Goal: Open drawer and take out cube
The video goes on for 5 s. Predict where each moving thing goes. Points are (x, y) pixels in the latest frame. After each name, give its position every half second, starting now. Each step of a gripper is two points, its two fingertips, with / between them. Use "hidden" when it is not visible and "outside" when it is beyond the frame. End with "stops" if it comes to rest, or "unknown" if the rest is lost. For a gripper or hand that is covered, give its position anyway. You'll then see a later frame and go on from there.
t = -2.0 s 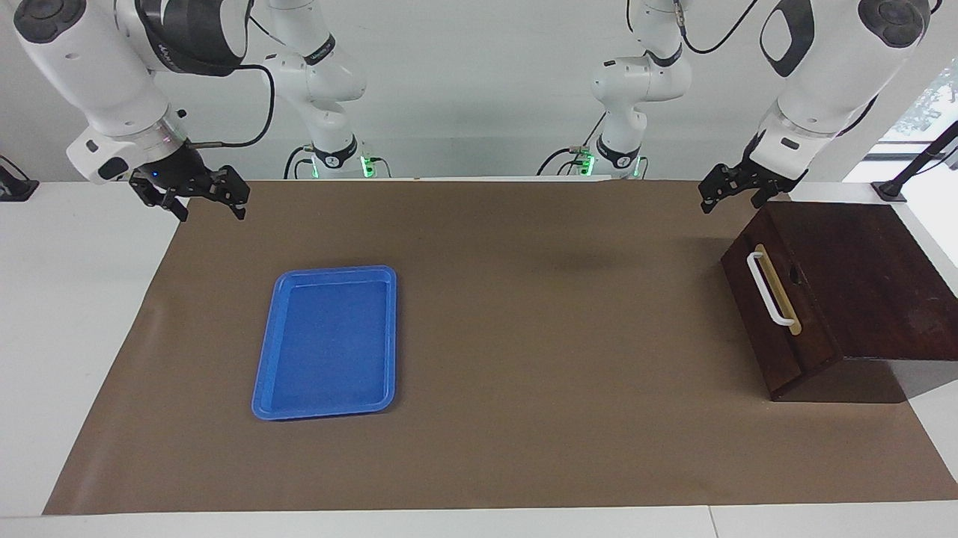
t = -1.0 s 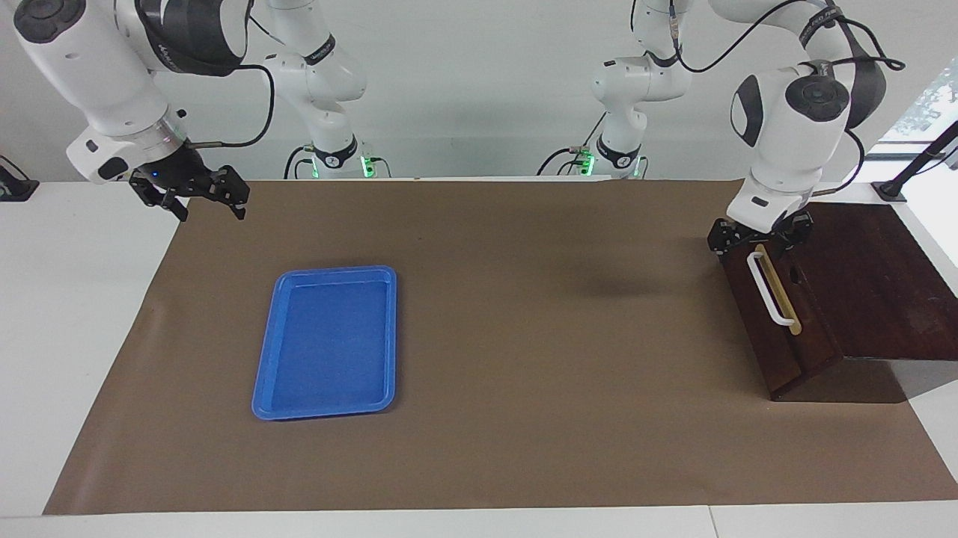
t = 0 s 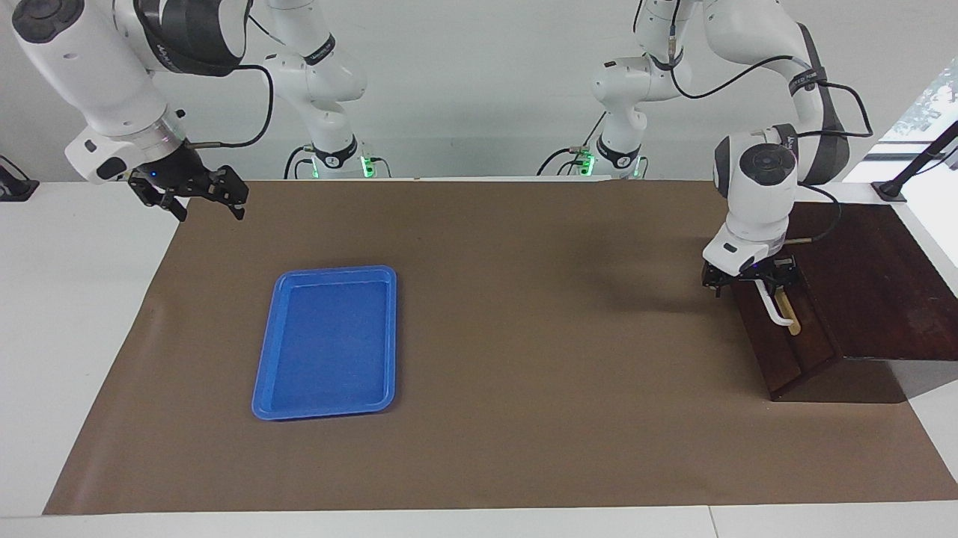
wooden drawer with white handle: (831, 293) (797, 294) (757, 297) stops
yellow cube: hidden (769, 284) (728, 288) (723, 288) (723, 288) (724, 286) (721, 277) (705, 250) (561, 268) (494, 271) (494, 270)
robot's left gripper: (720, 294)/(770, 293) (683, 313)/(729, 306) (636, 312)/(680, 305) (667, 289)/(711, 275) (762, 299)/(778, 268) (737, 312)/(737, 277) (723, 297)/(725, 276) (708, 270)/(705, 246) (566, 289)/(556, 268) (500, 288)/(492, 269) (500, 288)/(492, 269)
robot's right gripper: (185, 217)/(239, 215) (185, 217)/(239, 215) (183, 216)/(237, 215) (183, 216)/(237, 215) (184, 216)/(237, 215) (184, 216)/(237, 215) (184, 216)/(237, 215) (211, 214)/(257, 222) (304, 214)/(325, 241) (389, 236)/(402, 269) (435, 250)/(449, 281)

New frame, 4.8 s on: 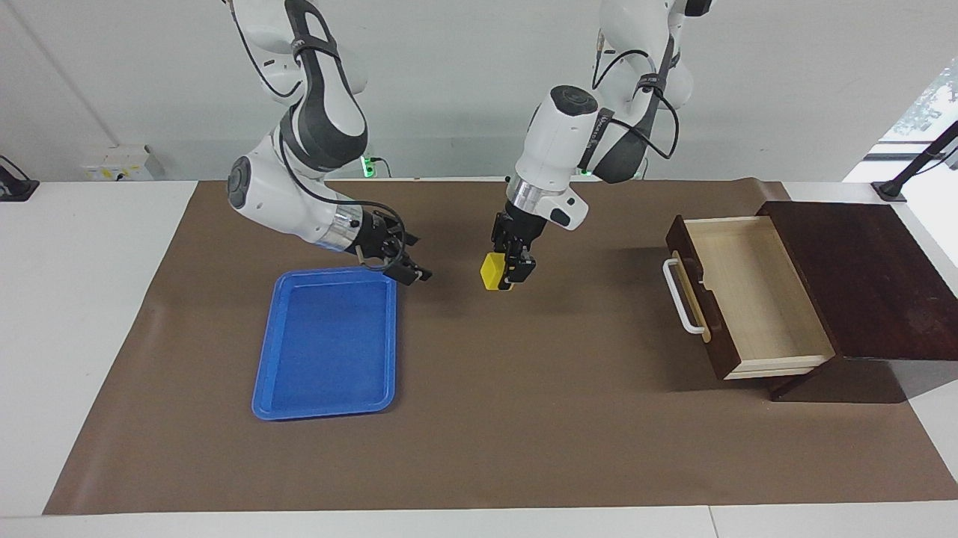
yellow cube: (495, 271) (493, 269) (494, 269) (493, 269) (490, 268) (489, 267) (490, 268) (493, 269) (492, 270) (488, 274) (425, 295)
robot's left gripper: (503, 289)/(494, 270) (499, 287)/(491, 268) (500, 288)/(493, 269) (501, 287)/(493, 269) (495, 286)/(487, 268) (495, 286)/(488, 268) (495, 286)/(488, 268) (498, 288)/(490, 269) (498, 288)/(490, 269) (512, 289)/(498, 256) (627, 318)/(606, 283)
robot's right gripper: (416, 244)/(429, 276) (450, 251)/(468, 279) (456, 258)/(471, 288) (471, 268)/(486, 299) (480, 265)/(496, 296) (478, 267)/(493, 298) (477, 268)/(492, 299) (483, 276)/(492, 294) (483, 276)/(492, 294) (477, 280)/(486, 298) (427, 297)/(429, 319)

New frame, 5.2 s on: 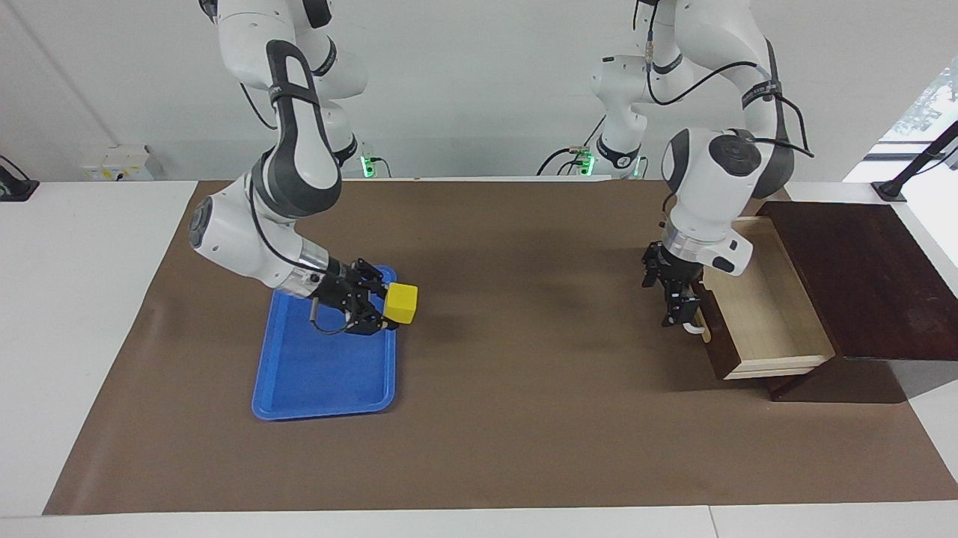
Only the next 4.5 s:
wooden drawer with white handle: (753, 297) (798, 293) (831, 293) stops
yellow cube: (400, 303) (354, 319) (338, 320) stops
robot's left gripper: (667, 324)/(648, 289) (745, 325)/(733, 288) (775, 318)/(770, 282) (729, 252)/(749, 223) (713, 217)/(756, 207) (705, 222)/(751, 216) (707, 209)/(754, 207) (702, 211)/(750, 209) (699, 216)/(747, 215) (700, 216)/(748, 216)
robot's right gripper: (397, 303)/(396, 326) (353, 318)/(352, 340) (334, 320)/(334, 341) (332, 319)/(333, 339) (324, 308)/(327, 342) (323, 308)/(326, 342) (294, 277)/(303, 309) (241, 235)/(278, 247) (191, 194)/(247, 191) (188, 200)/(243, 197)

